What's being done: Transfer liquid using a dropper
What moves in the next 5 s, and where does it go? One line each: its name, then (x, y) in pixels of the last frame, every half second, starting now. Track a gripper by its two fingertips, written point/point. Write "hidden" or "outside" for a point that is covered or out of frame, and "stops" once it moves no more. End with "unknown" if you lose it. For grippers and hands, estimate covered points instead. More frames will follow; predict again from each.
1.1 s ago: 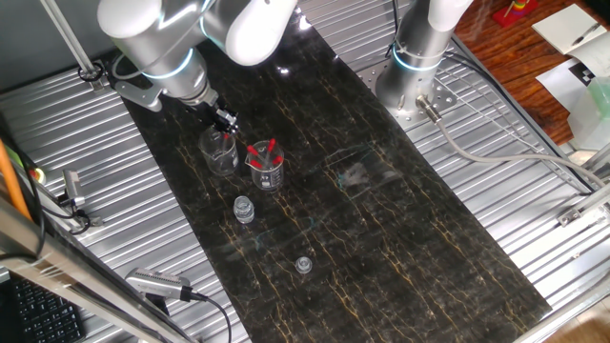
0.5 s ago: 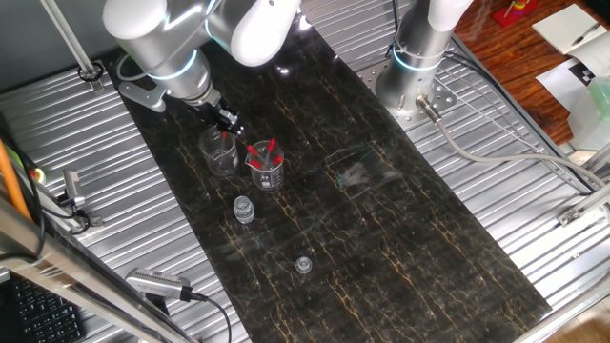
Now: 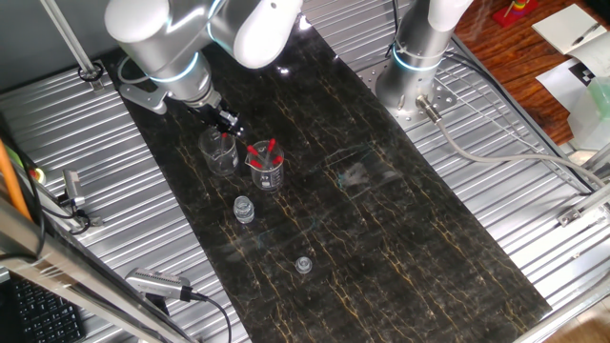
glass dropper with red bulb: (223, 149) (225, 148) (224, 147) (224, 147) (224, 147) (225, 147) (225, 147) (225, 144) (224, 141) (224, 138) (234, 129)
gripper: (234, 136)/(220, 130) (233, 132)/(220, 127) (230, 132)/(223, 129) (233, 133)/(220, 128) (231, 130)/(223, 127) (230, 130)/(223, 128) (229, 130)/(224, 128) (222, 130)/(222, 130) (222, 127)/(222, 126) (225, 118)/(224, 118) (232, 106)/(231, 105)

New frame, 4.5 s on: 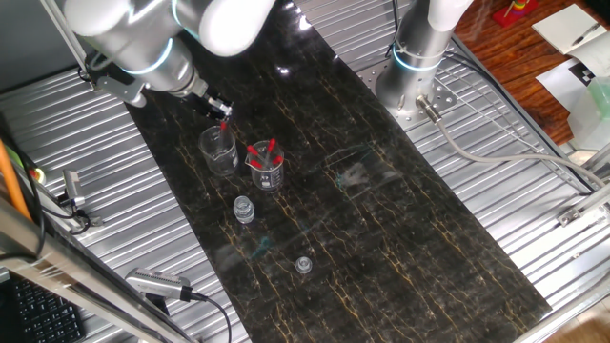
glass dropper with red bulb: (224, 138) (234, 129) (245, 119) (253, 127) (261, 134) (263, 155) (263, 164) (266, 164) stops
gripper: (225, 118)/(224, 118) (232, 106)/(231, 105) (245, 98)/(245, 98) (261, 101)/(260, 101) (263, 115)/(262, 115) (264, 136)/(264, 135) (261, 148)/(261, 147) (264, 148)/(264, 148) (265, 148)/(265, 148) (269, 149)/(262, 146) (266, 151)/(253, 144)

